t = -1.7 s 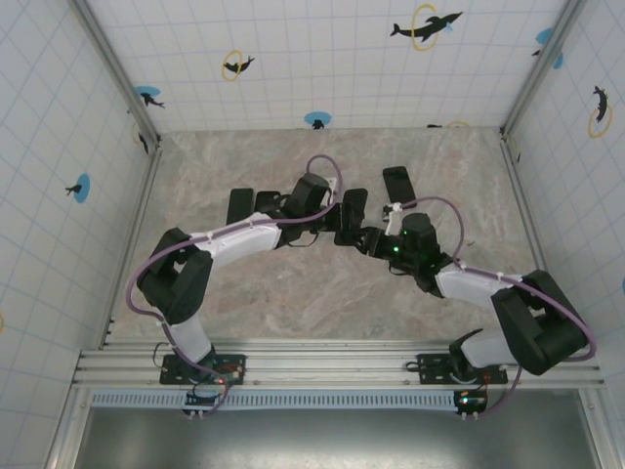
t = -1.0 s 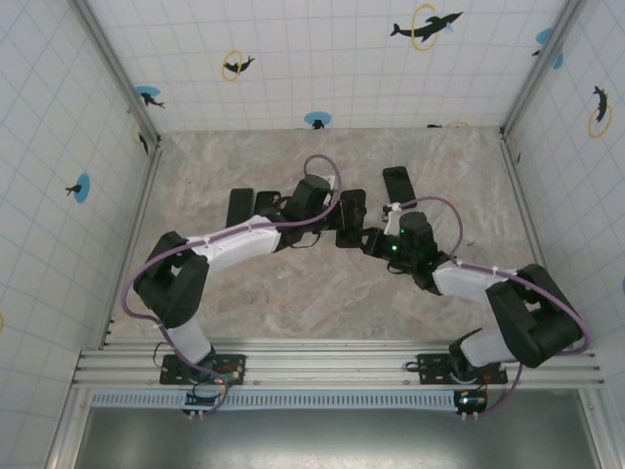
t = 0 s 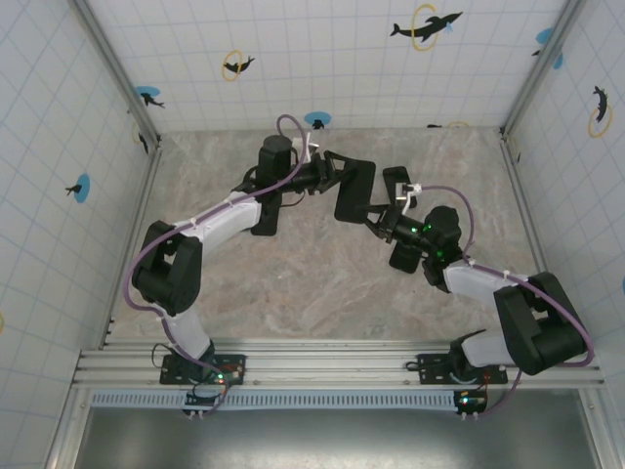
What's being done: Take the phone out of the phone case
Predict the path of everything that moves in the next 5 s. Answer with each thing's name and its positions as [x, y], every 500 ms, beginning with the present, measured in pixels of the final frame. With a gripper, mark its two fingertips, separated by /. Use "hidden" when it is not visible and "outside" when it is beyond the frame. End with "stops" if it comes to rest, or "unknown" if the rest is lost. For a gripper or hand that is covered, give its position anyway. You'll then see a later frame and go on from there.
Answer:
black phone with purple edge: [355, 191] [353, 191] [354, 189] [357, 181] [360, 174] [360, 172] [354, 167] [348, 163] [343, 160] [342, 163] [341, 166]
black phone case: [355, 191] [353, 191] [354, 189] [357, 181] [360, 174] [360, 172] [354, 167] [348, 163] [343, 160] [342, 163] [341, 166]
robot's left gripper: [347, 174]/[356, 164] [352, 174]/[353, 172] [352, 169]/[353, 167] [347, 156]/[348, 154] [349, 157]/[349, 155] [349, 155]/[350, 153] [347, 154]/[347, 152] [344, 158]/[345, 156] [332, 139]/[333, 138] [338, 147]/[338, 147] [337, 146]/[338, 146]
robot's right gripper: [355, 208]/[355, 209] [352, 209]/[352, 211] [355, 203]/[354, 208] [356, 209]/[359, 211] [356, 203]/[357, 204] [356, 202]/[357, 202] [353, 204]/[354, 204] [356, 206]/[359, 205] [363, 206]/[370, 203] [352, 207]/[355, 201] [346, 205]/[347, 202]

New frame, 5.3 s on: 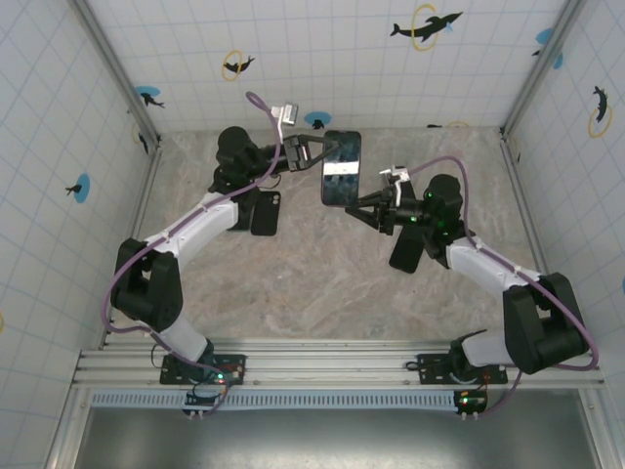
robot's left gripper: [338, 145]/[338, 145] [341, 150]/[341, 149] [339, 139]/[339, 139] [341, 144]/[341, 144] [341, 142]/[341, 142] [340, 139]/[340, 139] [347, 141]/[347, 141] [348, 145]/[348, 144] [339, 145]/[339, 143] [332, 150]/[332, 148] [330, 165]/[334, 148]
robot's right gripper: [346, 208]/[346, 205] [344, 212]/[346, 204] [342, 212]/[343, 204] [341, 209]/[341, 205] [339, 207]/[339, 204] [338, 206]/[339, 203] [342, 197]/[343, 195] [348, 185]/[351, 177] [351, 181]/[351, 183] stops

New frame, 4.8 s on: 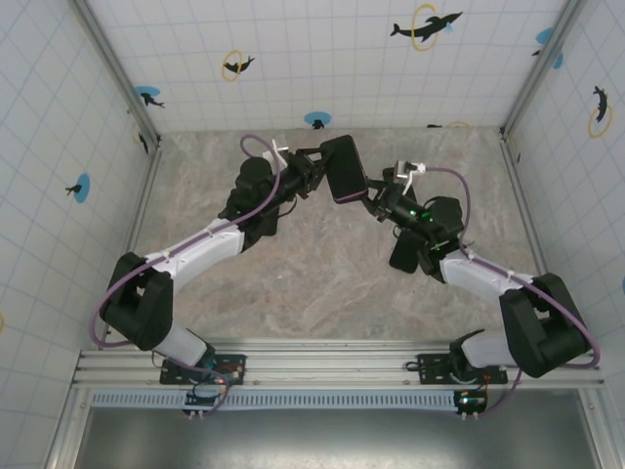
black phone with purple edge: [344, 169] [349, 163] [356, 152] [355, 153] [355, 151] [354, 151] [353, 152] [355, 151] [359, 149] [357, 156] [353, 159]
black phone case: [344, 170] [349, 165] [357, 155] [355, 156] [355, 155] [355, 155] [354, 156] [356, 156] [359, 156] [357, 164] [353, 168]
robot's left gripper: [331, 159]/[332, 150] [322, 174]/[327, 155] [336, 191]/[340, 172] [352, 178]/[353, 160] [361, 191]/[363, 174] [361, 188]/[362, 173] [355, 182]/[356, 168] [350, 167]/[350, 163] [356, 158]/[356, 156] [354, 172]/[354, 170] [348, 175]/[348, 173]
robot's right gripper: [352, 179]/[352, 180] [356, 174]/[356, 175] [361, 165]/[362, 166] [358, 167]/[358, 168] [360, 166]/[360, 166] [359, 166]/[359, 167] [357, 167]/[357, 168] [358, 165]/[358, 165] [363, 161]/[363, 162] [364, 175]/[365, 175] [358, 179]/[358, 180]

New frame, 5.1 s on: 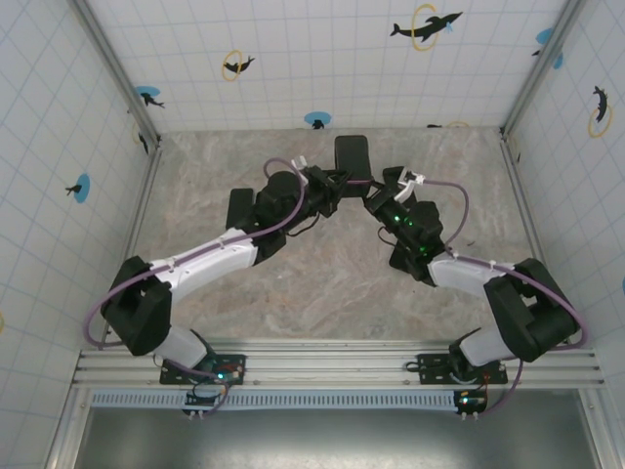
black phone with purple edge: [353, 159] [367, 157] [325, 182] [300, 199] [301, 202] [301, 205] [300, 208] stops
black phone case: [353, 168] [362, 167] [365, 179] [364, 188] [358, 193] [358, 195] [359, 198] [356, 202] [349, 206] [341, 208] [330, 206]
robot's left gripper: [352, 173]/[352, 171] [364, 170]/[364, 168] [303, 197]/[303, 196] [294, 210]/[295, 208] [298, 210]/[298, 209] [298, 212]/[299, 210] [294, 221]/[297, 213] [292, 229]/[297, 217] [289, 232]/[295, 218] [282, 235]/[291, 219] [277, 222]/[289, 204]
robot's right gripper: [358, 177]/[358, 178] [365, 178]/[366, 178] [376, 194]/[377, 194] [368, 199]/[368, 199] [364, 203]/[365, 204] [364, 204]/[365, 205] [365, 208]/[365, 209] [364, 212]/[364, 212] [361, 215]/[361, 215] [346, 215]/[346, 216] [335, 213]/[336, 213]

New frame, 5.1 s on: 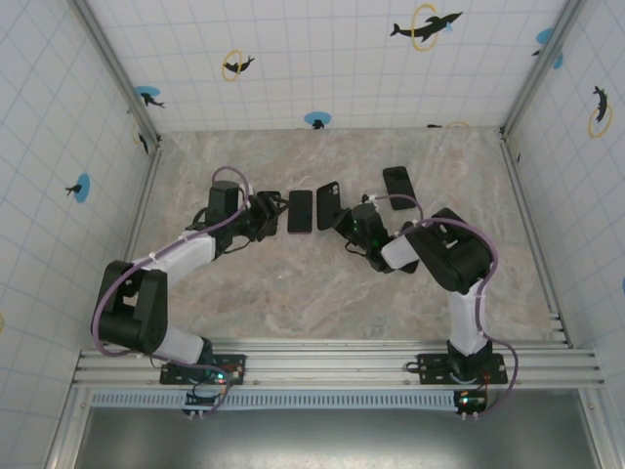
black phone in black case: [399, 188] [399, 188] [399, 188] [399, 188] [399, 188] [399, 188] [400, 188] [401, 188] [404, 190] [408, 197] [399, 193]
robot's left gripper: [277, 222]/[288, 204] [276, 222]/[288, 203] [276, 223]/[288, 204] [276, 223]/[288, 204] [291, 220]/[303, 201] [317, 216]/[330, 196] [319, 213]/[332, 193] [320, 210]/[333, 191] [320, 210]/[332, 191] [319, 205]/[332, 186] [342, 188]/[357, 174]
robot's right gripper: [333, 212]/[334, 213] [327, 215]/[331, 218] [324, 216]/[332, 219] [332, 212]/[347, 214] [384, 198]/[408, 200] [393, 196]/[423, 195] [389, 194]/[418, 191] [390, 194]/[417, 191] [392, 193]/[415, 192] [398, 203]/[420, 205] [386, 199]/[408, 201]

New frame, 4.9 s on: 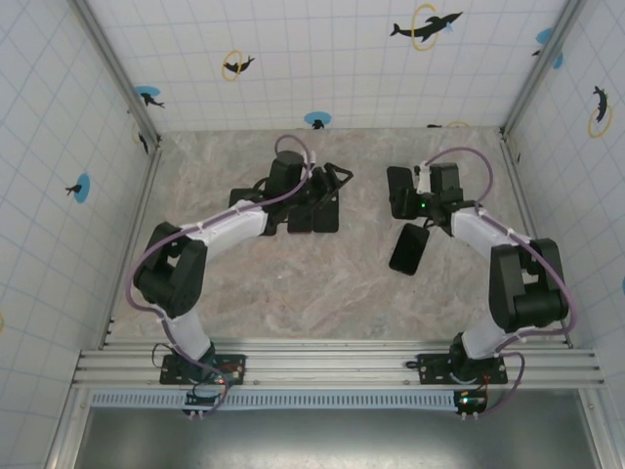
black phone in black case: [401, 192] [390, 196] [378, 199] [368, 200] [364, 188] [364, 180] [363, 174] [362, 169] [362, 165] [364, 167] [355, 169]
robot's left gripper: [337, 191]/[352, 176] [357, 185]/[371, 177] [365, 190]/[370, 188] [367, 186]/[369, 185] [359, 170]/[360, 169] [356, 168]/[356, 166] [355, 164]/[356, 162] [353, 155]/[353, 153] [352, 155]/[352, 153] [352, 155]/[352, 153] [345, 156]/[346, 154]
robot's right gripper: [390, 197]/[412, 199] [372, 204]/[393, 205] [361, 210]/[380, 209] [359, 209]/[383, 207] [367, 217]/[381, 222] [362, 204]/[365, 209] [363, 200]/[364, 202] [362, 193]/[363, 194] [363, 193]/[364, 193] [366, 195]/[367, 195] [379, 201]/[386, 200]

